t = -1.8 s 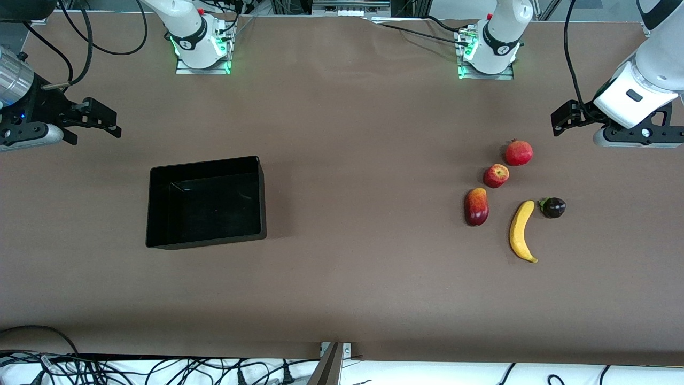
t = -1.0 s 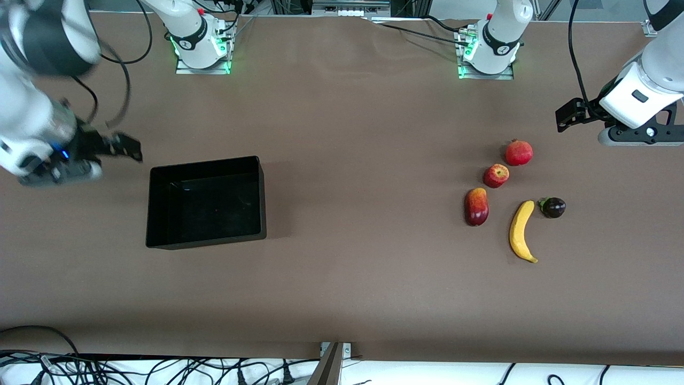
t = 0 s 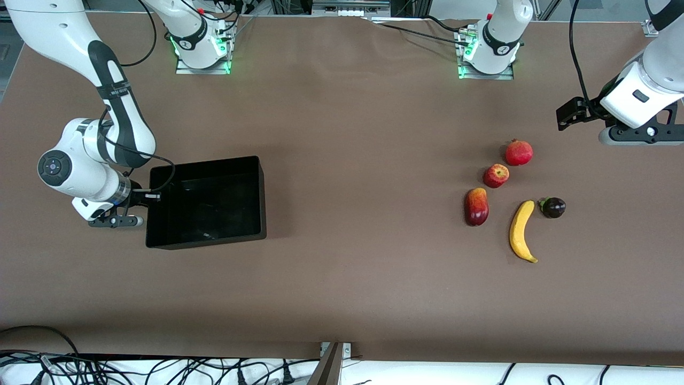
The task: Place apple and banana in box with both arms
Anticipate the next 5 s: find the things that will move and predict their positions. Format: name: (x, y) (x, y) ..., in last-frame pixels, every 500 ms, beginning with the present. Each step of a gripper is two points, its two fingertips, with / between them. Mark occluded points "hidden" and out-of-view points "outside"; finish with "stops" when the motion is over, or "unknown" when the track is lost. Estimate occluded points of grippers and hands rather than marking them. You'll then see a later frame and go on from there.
black box: (206, 203) (227, 208) (342, 200) (402, 205) (416, 205) stops
small red apple: (496, 175) (496, 175) (496, 175) (496, 175) (496, 175) (496, 175) (496, 175) (496, 175) (496, 175) (499, 170) (466, 181)
robot's left gripper: (561, 127)/(604, 126) (561, 127)/(604, 126) (561, 127)/(605, 126) (561, 126)/(604, 125) (558, 120)/(601, 120) (527, 153)/(563, 155) (501, 172)/(531, 175) (485, 173)/(513, 175) (483, 177)/(503, 179) (492, 170)/(516, 172) (439, 184)/(462, 183)
robot's right gripper: (147, 204)/(161, 204) (168, 213)/(170, 212) (280, 201)/(282, 201) (349, 197)/(350, 197) (361, 195)/(363, 195) (349, 200)/(368, 202) (296, 207)/(330, 210) (233, 187)/(270, 191) (145, 162)/(181, 170) (86, 123)/(123, 131) (86, 115)/(128, 120)

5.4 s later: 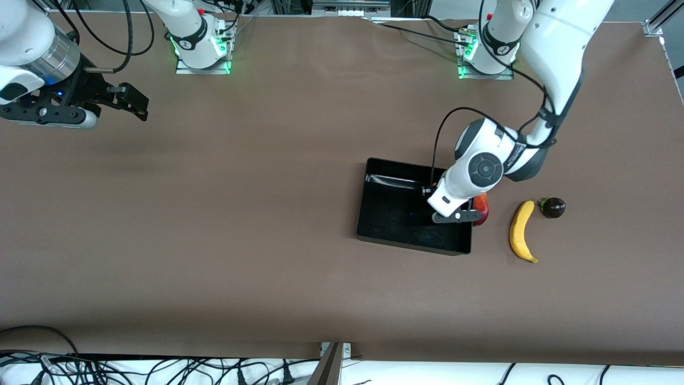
yellow banana: (522, 231) (522, 231) (522, 231) (522, 231) (522, 231) (507, 219) hidden hidden (398, 211) stops
robot's left gripper: (426, 196)/(446, 194) (425, 196)/(454, 194) (494, 210)/(528, 214) (496, 232)/(524, 239) (503, 232)/(517, 235) (499, 225)/(511, 228) (410, 205)/(422, 207) (389, 211)/(401, 212) (420, 216)/(453, 214) (509, 168)/(551, 167) (551, 143)/(594, 143)
robot's right gripper: (101, 114)/(143, 117) (94, 131)/(136, 135) (78, 139)/(120, 141) (78, 144)/(119, 147) (78, 145)/(120, 147) (85, 153)/(127, 155) (86, 153)/(127, 154) (88, 153)/(130, 154) (91, 153)/(132, 154) (91, 153)/(133, 153) (98, 153)/(140, 153)

